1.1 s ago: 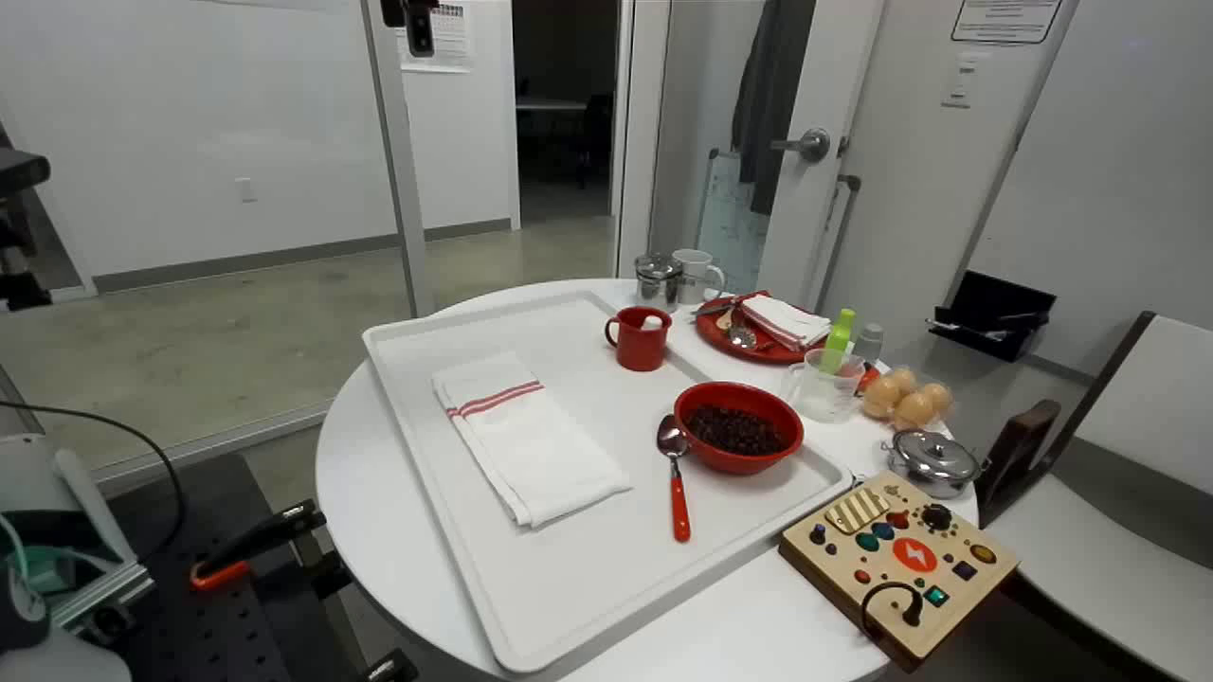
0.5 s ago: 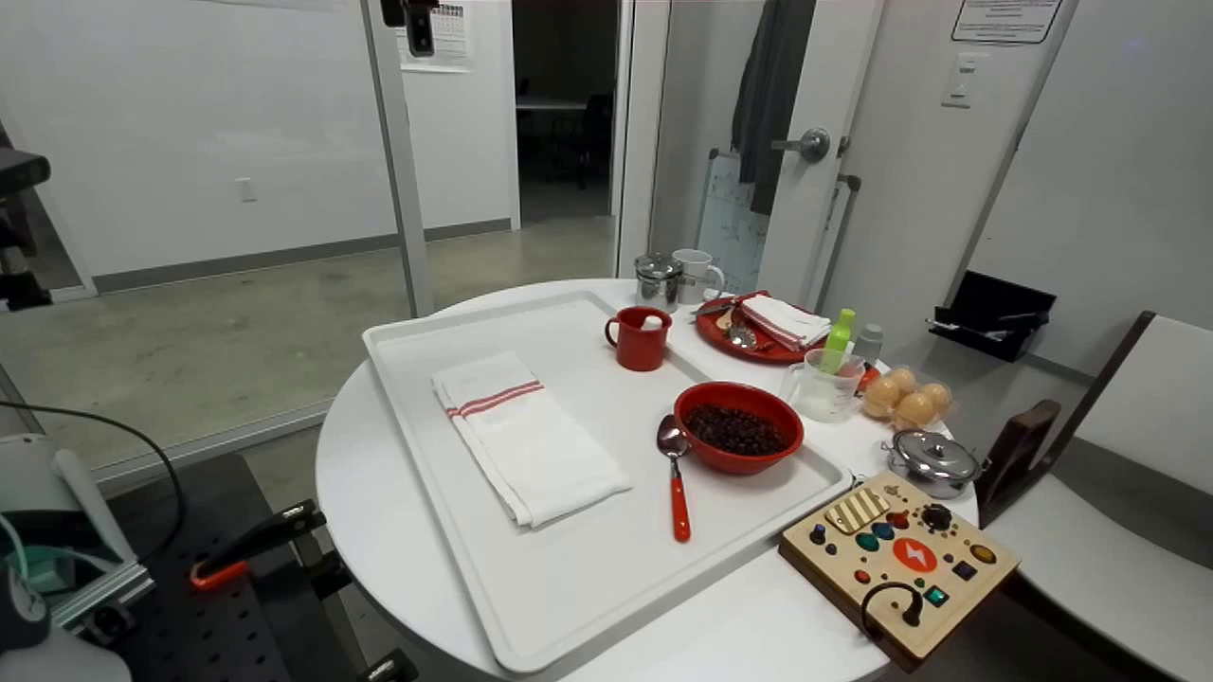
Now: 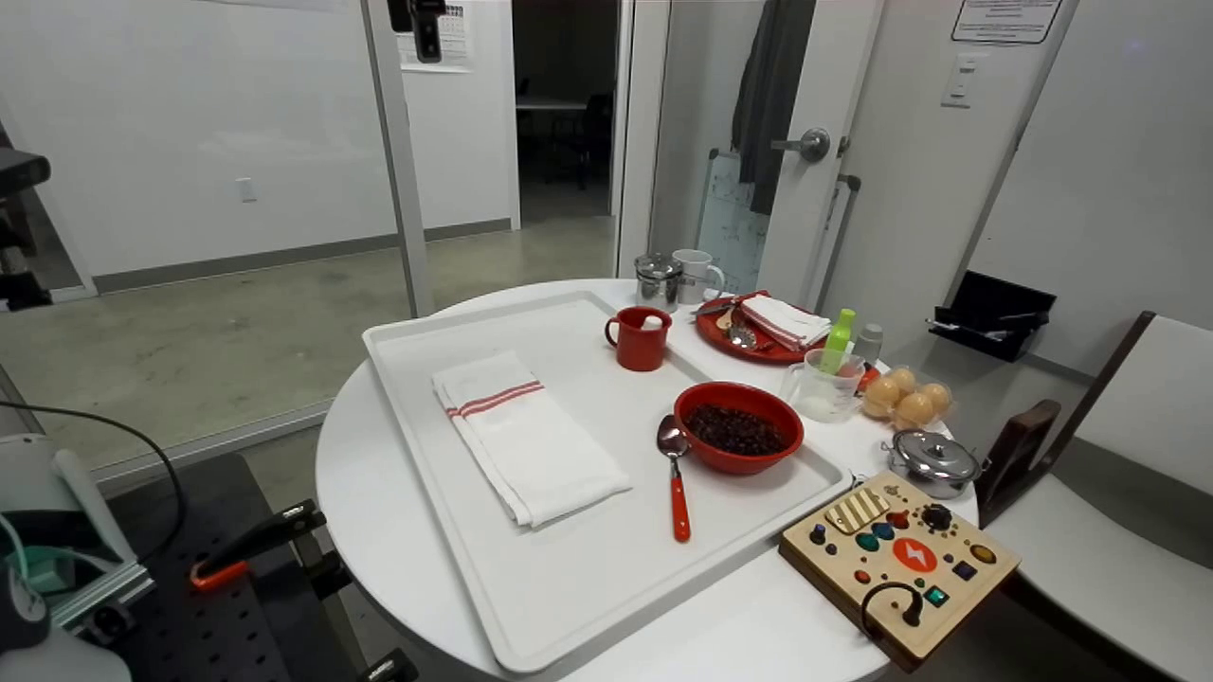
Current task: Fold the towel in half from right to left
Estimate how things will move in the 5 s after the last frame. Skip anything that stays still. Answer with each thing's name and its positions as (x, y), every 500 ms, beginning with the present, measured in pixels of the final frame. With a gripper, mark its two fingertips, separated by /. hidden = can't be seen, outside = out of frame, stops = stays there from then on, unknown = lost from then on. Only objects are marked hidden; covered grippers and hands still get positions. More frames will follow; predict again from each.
gripper: (431, 64)/(407, 35) (486, 139)/(467, 104) (531, 244)/(519, 204) (551, 353)/(545, 309) (538, 441)/(539, 394) (537, 446)/(538, 398) (540, 455)/(541, 409) (552, 486)/(548, 442) (569, 523)/(565, 477) (610, 560)/(604, 511) (607, 538)/(604, 512)

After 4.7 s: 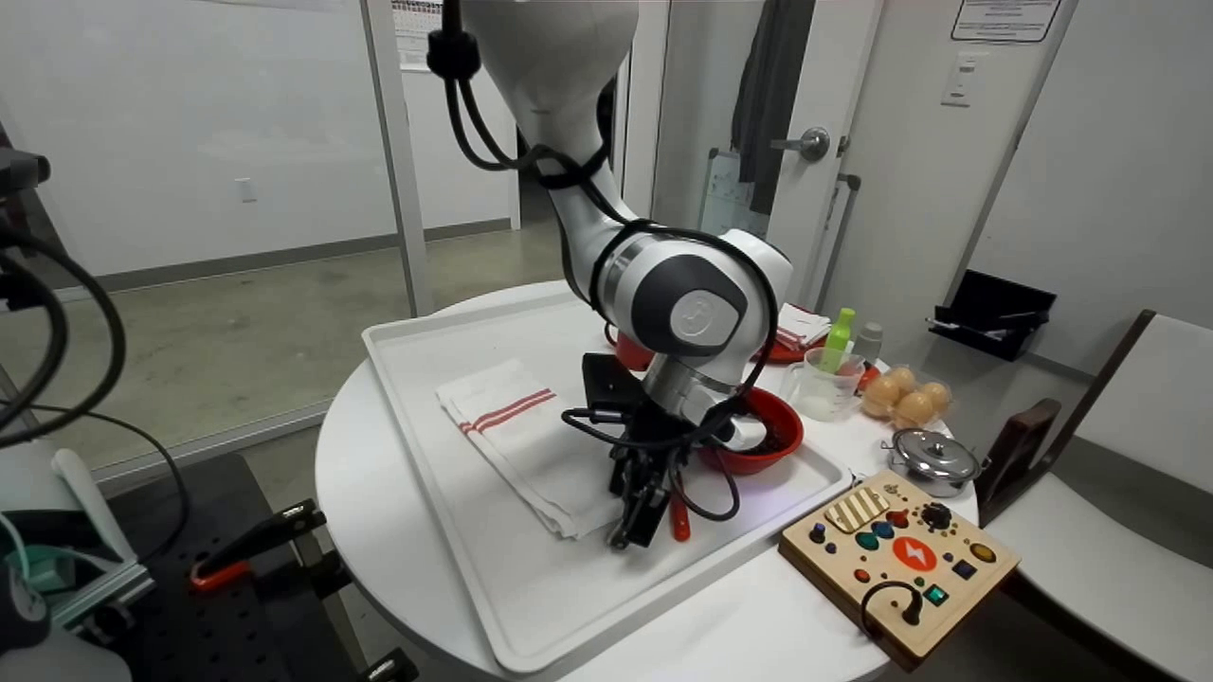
white towel with red stripes: (544, 447) (535, 439) (528, 432) (525, 423) (522, 413) (520, 399) (515, 382) (515, 381) (507, 389) (504, 398) (504, 400)
gripper: (611, 554)/(605, 510) (601, 529)/(599, 513) (575, 485)/(575, 482) (577, 435)/(578, 431) (570, 398)/(570, 394) (533, 357)/(532, 353) (510, 320)/(510, 316) (518, 327)/(518, 324) (503, 347)/(503, 345) (484, 353)/(484, 350) (483, 359)/(486, 340)

